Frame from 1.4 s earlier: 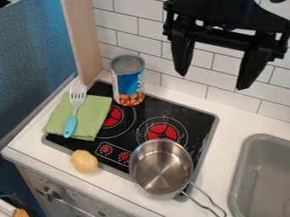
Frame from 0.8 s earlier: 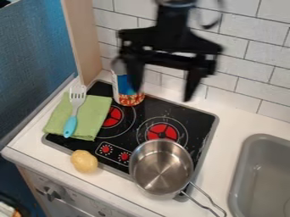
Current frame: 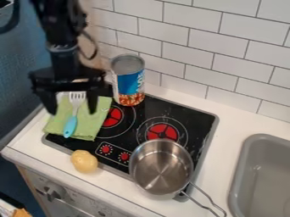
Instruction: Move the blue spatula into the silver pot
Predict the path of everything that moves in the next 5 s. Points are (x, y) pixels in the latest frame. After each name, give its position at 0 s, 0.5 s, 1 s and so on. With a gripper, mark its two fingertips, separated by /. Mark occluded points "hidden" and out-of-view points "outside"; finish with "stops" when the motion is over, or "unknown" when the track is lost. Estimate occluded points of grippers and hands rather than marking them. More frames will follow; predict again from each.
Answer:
blue-handled spatula: (74, 111) (74, 111) (74, 111) (74, 111) (73, 111) (71, 111) (66, 104) (61, 85) (84, 85) (132, 114) (154, 146)
black robot gripper: (53, 114)/(92, 113) (52, 118)/(90, 117) (52, 122)/(87, 120) (52, 127)/(85, 124) (55, 133)/(82, 130) (60, 134)/(78, 132) (57, 128)/(72, 127) (51, 110)/(67, 109) (77, 111)/(95, 111) (119, 139)/(139, 141) (139, 174)/(157, 178)

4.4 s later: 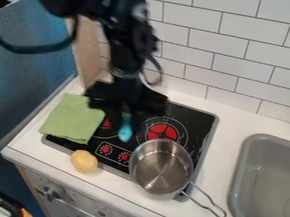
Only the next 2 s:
blue-handled spatula: (128, 108) (150, 140) (163, 162) (162, 169) (161, 177)
black robot gripper: (116, 132)/(135, 134) (135, 167)/(154, 171) (144, 188)/(166, 194) (138, 186)/(168, 195) (131, 184)/(171, 196)

